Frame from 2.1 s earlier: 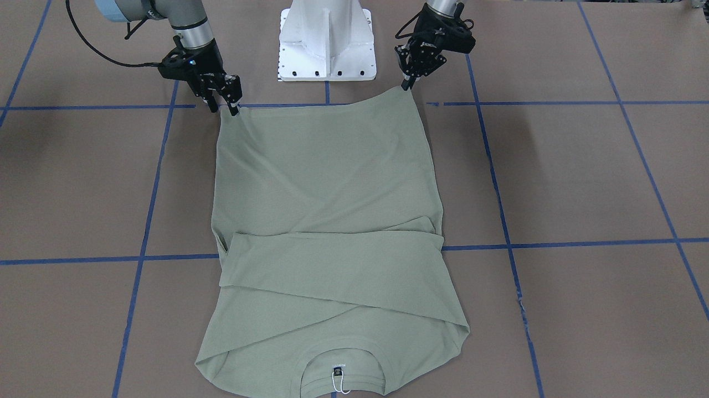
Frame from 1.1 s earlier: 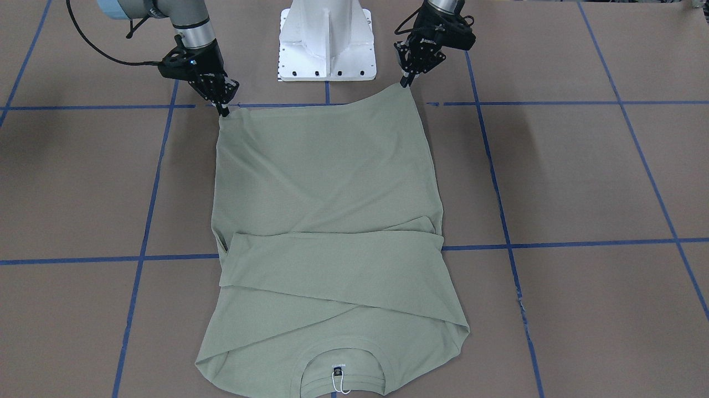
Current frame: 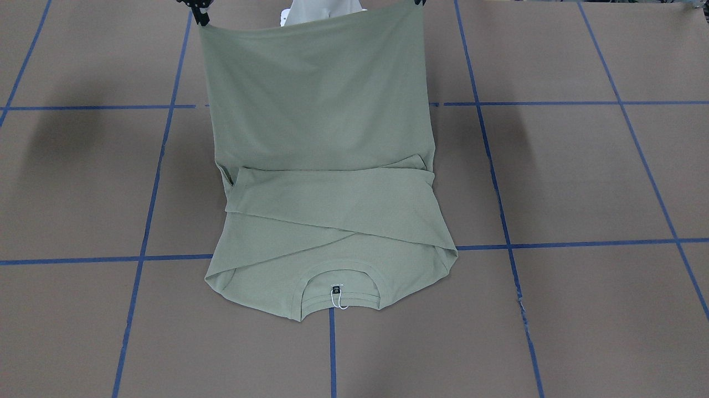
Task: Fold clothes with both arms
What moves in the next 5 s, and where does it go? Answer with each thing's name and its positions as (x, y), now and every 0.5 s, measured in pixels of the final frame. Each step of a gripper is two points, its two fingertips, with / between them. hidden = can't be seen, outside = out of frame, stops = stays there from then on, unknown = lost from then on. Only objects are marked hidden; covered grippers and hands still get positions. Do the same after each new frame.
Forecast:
sage green T-shirt: (326, 164) (328, 201) (330, 227) (331, 230) stops
robot's left gripper: (418, 8)/(417, 8) (425, 97)/(424, 97) (443, 174)/(442, 174) (444, 241)/(443, 241) (463, 270)/(462, 270) (467, 276)/(466, 276) (473, 268)/(451, 266) (472, 216)/(433, 208) (451, 184)/(422, 177) (443, 177)/(425, 174) (433, 172)/(425, 170)
robot's right gripper: (206, 27)/(205, 27) (211, 84)/(210, 84) (216, 171)/(215, 171) (214, 249)/(213, 248) (203, 285)/(202, 284) (205, 286)/(203, 285) (230, 278)/(200, 271) (237, 256)/(191, 251) (238, 252)/(191, 248) stops

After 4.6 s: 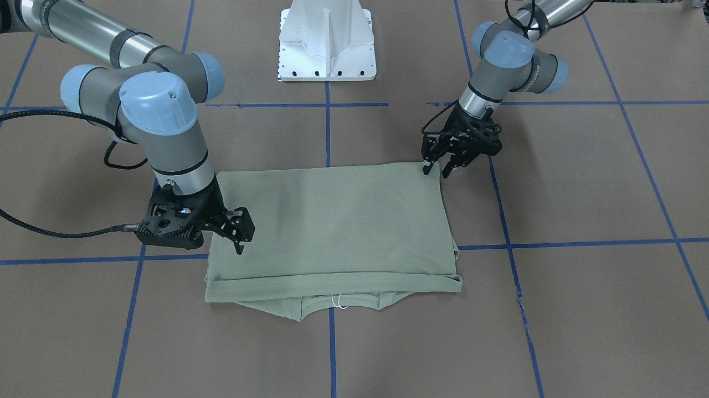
sage green T-shirt: (332, 235) (333, 235) (342, 241) (367, 260) (391, 277) (403, 283) (415, 289) stops
robot's left gripper: (442, 177)/(425, 173) (430, 171)/(427, 170) (438, 165)/(438, 165) (492, 213)/(491, 213) (525, 324)/(524, 323) (546, 358)/(532, 355) (547, 299)/(499, 284) (521, 277)/(477, 262) (513, 273)/(470, 258) stops
robot's right gripper: (239, 250)/(193, 246) (240, 250)/(193, 246) (240, 250)/(194, 245) (241, 248)/(195, 244) (245, 244)/(199, 241) (262, 236)/(218, 231) (308, 264)/(272, 255) (325, 277)/(300, 269) (326, 278)/(304, 271) stops

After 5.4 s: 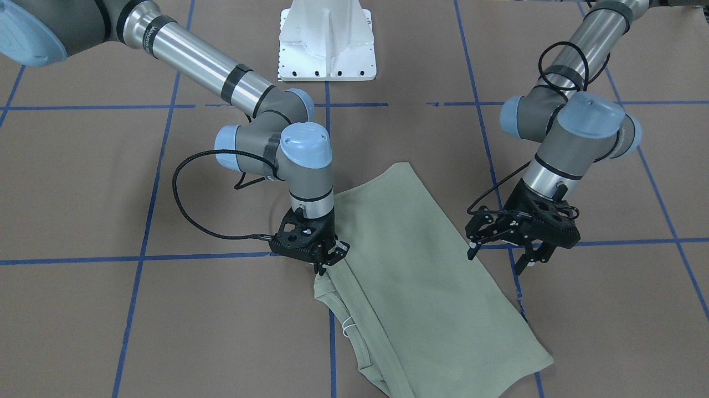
sage green T-shirt: (420, 291) (389, 274) (357, 257) (338, 245) (331, 238) (328, 235) stops
robot's left gripper: (513, 272)/(471, 258) (513, 272)/(471, 258) (513, 272)/(470, 258) (513, 272)/(470, 258) (512, 272)/(469, 257) (506, 269)/(464, 255) (501, 267)/(460, 252) stops
robot's right gripper: (324, 273)/(317, 271) (322, 256)/(321, 256) (288, 201)/(287, 201) (259, 165)/(258, 165) (270, 161)/(246, 159) (291, 142)/(252, 140) (287, 121)/(261, 122) (282, 122)/(265, 124) (277, 126)/(266, 128) (271, 127)/(271, 127) (255, 128)/(255, 128)

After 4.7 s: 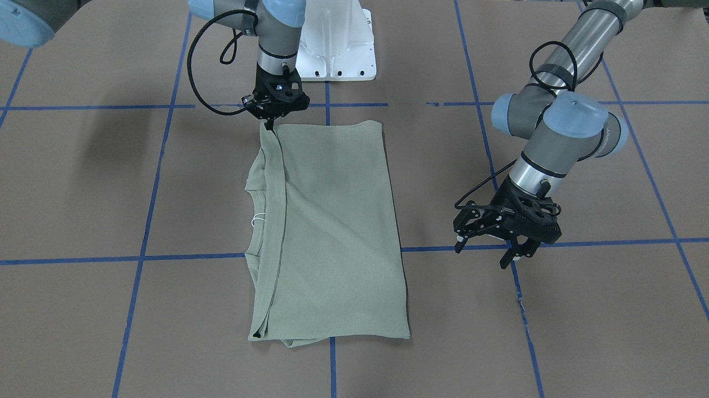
robot's left gripper: (499, 266)/(458, 251) (499, 266)/(458, 251) (498, 266)/(457, 251) (493, 261)/(452, 246) (463, 211)/(424, 196) (426, 144)/(390, 132) (398, 123)/(370, 119) (386, 122)/(362, 121) (385, 128)/(361, 127) stops
robot's right gripper: (269, 128)/(269, 128) (246, 127)/(246, 127) (246, 117)/(246, 117) (264, 122)/(243, 120) (276, 120)/(237, 123) (266, 116)/(231, 121) (256, 118)/(222, 123) stops

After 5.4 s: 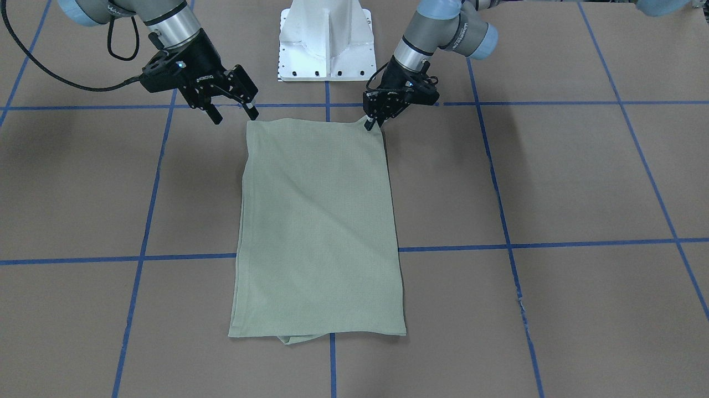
sage green T-shirt: (318, 230) (318, 230) (318, 230) (318, 230) (318, 230) (318, 230) (318, 231) (318, 227) (317, 185) (318, 179) (319, 187)
robot's left gripper: (377, 129)/(365, 129) (372, 129)/(368, 129) (369, 127)/(368, 127) (367, 126)/(365, 126) (366, 126)/(365, 126) (366, 126)/(365, 125) (366, 125)/(364, 125) (366, 125)/(364, 124) (363, 83)/(361, 83) (368, 54)/(366, 53) (371, 108)/(369, 108)
robot's right gripper: (255, 119)/(222, 123) (255, 121)/(222, 124) (256, 130)/(230, 126) (279, 131)/(258, 122) (285, 136)/(264, 126) (287, 141)/(267, 131) (287, 140)/(271, 132) (280, 135)/(279, 135) (275, 97)/(273, 96) (269, 75)/(267, 74) (269, 111)/(268, 111)

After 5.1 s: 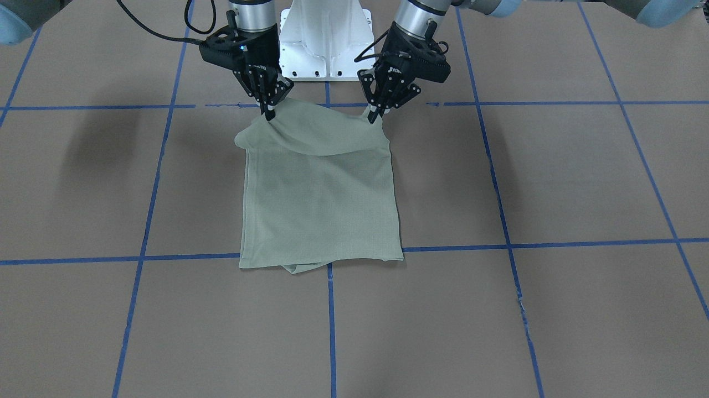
sage green T-shirt: (319, 189) (320, 197) (321, 204) (321, 210) stops
robot's left gripper: (374, 124)/(372, 124) (383, 179)/(381, 179) (382, 216)/(380, 216) (383, 222)/(381, 222) (384, 222)/(381, 222) (387, 222)/(380, 221) (426, 216)/(385, 207) (431, 215)/(390, 205) (431, 215)/(390, 205) (429, 212)/(388, 202) (427, 211)/(386, 201)
robot's right gripper: (270, 121)/(268, 120) (279, 165)/(277, 164) (278, 194)/(277, 193) (284, 217)/(282, 216) (281, 220)/(280, 219) (277, 226)/(270, 223) (300, 201)/(263, 190) (308, 189)/(272, 180) (288, 221)/(251, 209) (245, 276)/(205, 260) (242, 295)/(198, 283)

